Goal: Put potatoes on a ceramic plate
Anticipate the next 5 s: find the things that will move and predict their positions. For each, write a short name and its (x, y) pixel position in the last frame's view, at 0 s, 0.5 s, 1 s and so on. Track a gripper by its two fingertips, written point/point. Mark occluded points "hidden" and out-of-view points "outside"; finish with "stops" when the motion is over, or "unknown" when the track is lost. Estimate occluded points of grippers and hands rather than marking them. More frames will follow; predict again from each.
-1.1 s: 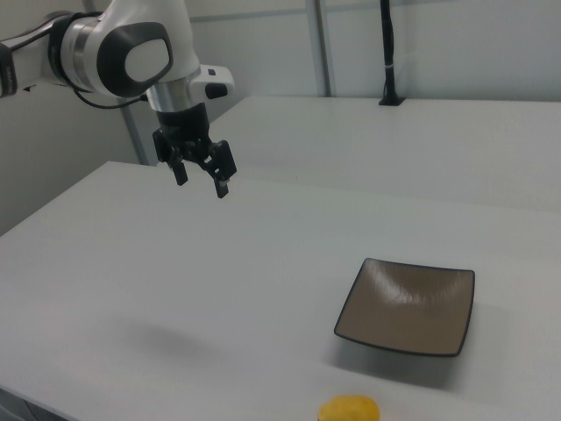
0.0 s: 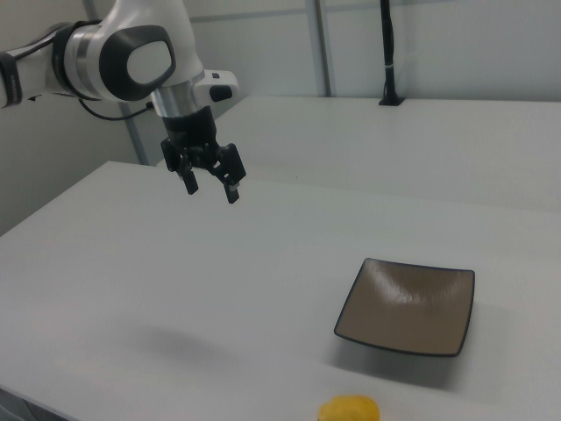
yellow potato: (349, 415) (349, 415) (349, 415) (349, 415) (349, 415) (349, 415) (349, 415) (349, 416) (350, 407) (354, 381) (366, 345)
gripper: (234, 201)/(196, 193) (265, 218)/(228, 207) (308, 274)/(273, 257) (340, 320)/(305, 300) (362, 375)/(327, 347) (382, 402)/(347, 372) (386, 418)/(352, 385) outside/(337, 404) outside/(341, 414) outside/(344, 400) (373, 360)/(355, 331)

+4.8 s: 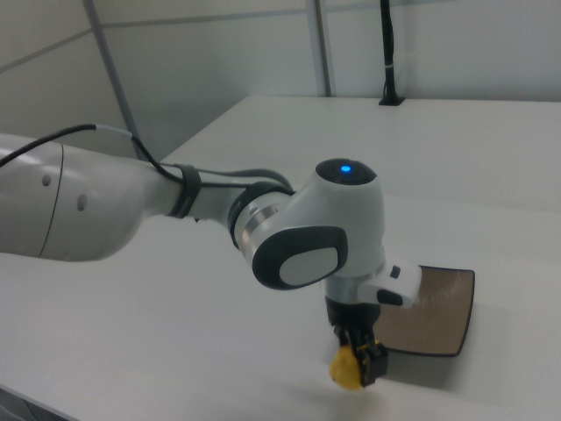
yellow potato: (356, 364) (387, 307) (403, 300) (412, 301) stops
gripper: (369, 383)/(349, 354) (396, 321)/(381, 290) (406, 317)/(390, 274) (411, 306)/(393, 262) (387, 293)/(369, 252) (331, 267)/(309, 232) (274, 215)/(246, 189) (233, 184)/(200, 169) (248, 178)/(215, 164) (243, 182)/(210, 170) (236, 186)/(203, 175)

